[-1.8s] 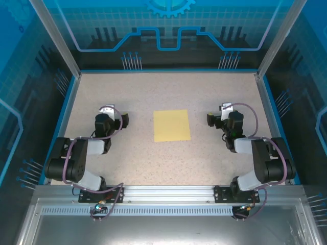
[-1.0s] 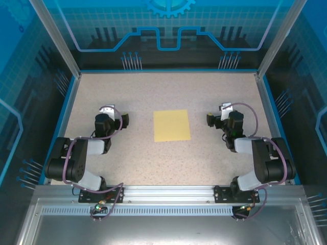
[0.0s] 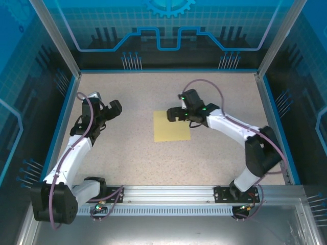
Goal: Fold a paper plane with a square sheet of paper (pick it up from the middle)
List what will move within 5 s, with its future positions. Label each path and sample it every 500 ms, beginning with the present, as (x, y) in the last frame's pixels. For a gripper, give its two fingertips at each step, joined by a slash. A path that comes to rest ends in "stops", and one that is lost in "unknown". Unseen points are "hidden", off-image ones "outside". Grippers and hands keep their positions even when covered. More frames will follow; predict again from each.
yellow square sheet of paper: (172, 126) (172, 126) (175, 130) (179, 135) (180, 136) (180, 136) (178, 135) (176, 135) (174, 134) (171, 135) (171, 135)
robot's left gripper: (100, 112)/(116, 105) (105, 115)/(121, 108) (105, 115)/(121, 108) (105, 115)/(121, 108) (105, 117)/(121, 110) (105, 118)/(121, 110) (105, 117)/(121, 110) (105, 117)/(121, 110) (109, 118)/(124, 111) (133, 125)/(145, 120) (142, 130)/(154, 125)
robot's right gripper: (171, 115)/(187, 113) (145, 127)/(161, 123) (146, 134)/(161, 130) (153, 143)/(169, 140) (163, 134)/(180, 130) (171, 139)/(187, 135) (172, 140)/(188, 136) (173, 139)/(187, 137) (171, 136)/(176, 135) (165, 131)/(169, 132) (171, 136)/(180, 137)

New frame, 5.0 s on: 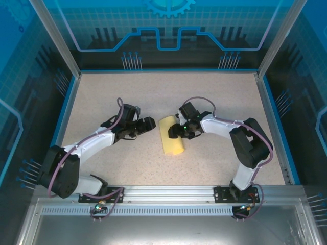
yellow square sheet of paper: (171, 135) (176, 136) stops
robot's left gripper: (142, 130)/(154, 125) (146, 132)/(157, 128) (152, 134)/(161, 130) (162, 131)/(165, 129) (164, 130)/(166, 129) (164, 130)/(165, 129) (165, 131)/(166, 130) (168, 133)/(168, 133) (170, 132)/(170, 132) (169, 135)/(169, 135) (169, 135)/(169, 135)
robot's right gripper: (171, 136)/(180, 137) (178, 136)/(187, 135) stops

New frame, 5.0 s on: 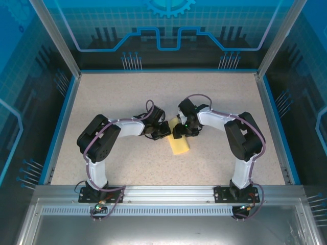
robot's right gripper: (176, 138)/(186, 137) (176, 122)/(184, 122) (173, 132)/(173, 132) (173, 133)/(174, 133) (178, 132)/(178, 132) (182, 133)/(182, 133) (186, 127)/(186, 127) (175, 130)/(175, 130) (183, 124)/(183, 124) (174, 119)/(174, 119) (175, 121)/(175, 121)

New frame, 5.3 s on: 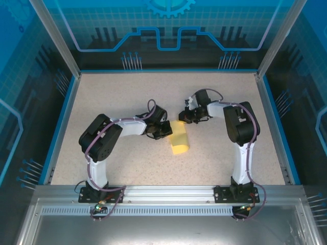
yellow square sheet of paper: (178, 137) (178, 137) (179, 137) (179, 137) (179, 137) (179, 137) (179, 137) (174, 137) (168, 136) (159, 134) (158, 133)
robot's left gripper: (169, 136)/(169, 136) (169, 136)/(169, 136) (169, 136)/(169, 136) (169, 136)/(170, 136) (170, 136)/(170, 136) (170, 136)/(170, 136) (170, 134)/(170, 134) (168, 126)/(172, 126) (146, 127)/(152, 125) (136, 132)/(145, 127) (127, 135)/(142, 125)
robot's right gripper: (178, 121)/(179, 121) (185, 119)/(185, 119) (181, 138)/(181, 138) (189, 145)/(190, 145) (186, 143)/(186, 143) (186, 148)/(187, 148) (189, 151)/(190, 151) (182, 140)/(183, 140) (178, 147)/(179, 148) (158, 140)/(159, 140) (157, 120)/(162, 120)

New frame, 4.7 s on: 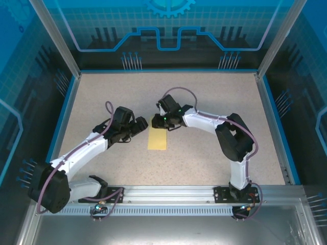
yellow square sheet of paper: (158, 133) (158, 133) (162, 135) (166, 136) stops
robot's left gripper: (131, 133)/(144, 125) (128, 135)/(142, 125) (133, 136)/(148, 129) (156, 142)/(165, 138) (173, 150)/(173, 150) (171, 145)/(171, 145) (169, 146)/(169, 146) (170, 145)/(170, 145) (168, 147)/(168, 147) (163, 147)/(163, 147) (163, 147)/(163, 147)
robot's right gripper: (154, 126)/(157, 126) (158, 120)/(162, 120) (173, 124)/(178, 125) (184, 133)/(188, 134) (180, 141)/(180, 141) (174, 140)/(174, 140) (174, 143)/(174, 143) (174, 143)/(174, 143) (173, 143)/(173, 143) (185, 136)/(185, 136) (187, 130)/(187, 130)

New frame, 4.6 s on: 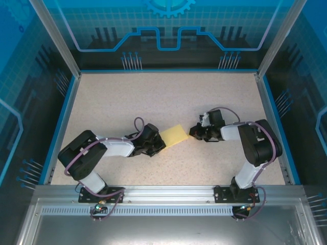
yellow square sheet of paper: (168, 138) (168, 138) (168, 138) (168, 138) (168, 139) (168, 139) (169, 138) (169, 138) (169, 138) (172, 140) (175, 142)
robot's left gripper: (163, 147)/(163, 147) (163, 146)/(163, 146) (164, 139)/(164, 139) (172, 145)/(172, 145) (170, 144)/(170, 144) (160, 148)/(160, 148) (146, 150)/(146, 150) (134, 135)/(139, 131) (119, 137)/(130, 128) (116, 137)/(132, 127) (119, 137)/(134, 128)
robot's right gripper: (189, 134)/(189, 134) (183, 131)/(183, 131) (175, 135)/(175, 135) (176, 136)/(176, 136) (176, 136)/(176, 136) (176, 137)/(176, 137) (177, 137)/(177, 137) (167, 128)/(167, 128) (147, 137)/(151, 137) (149, 144)/(154, 143) (170, 146)/(177, 144)

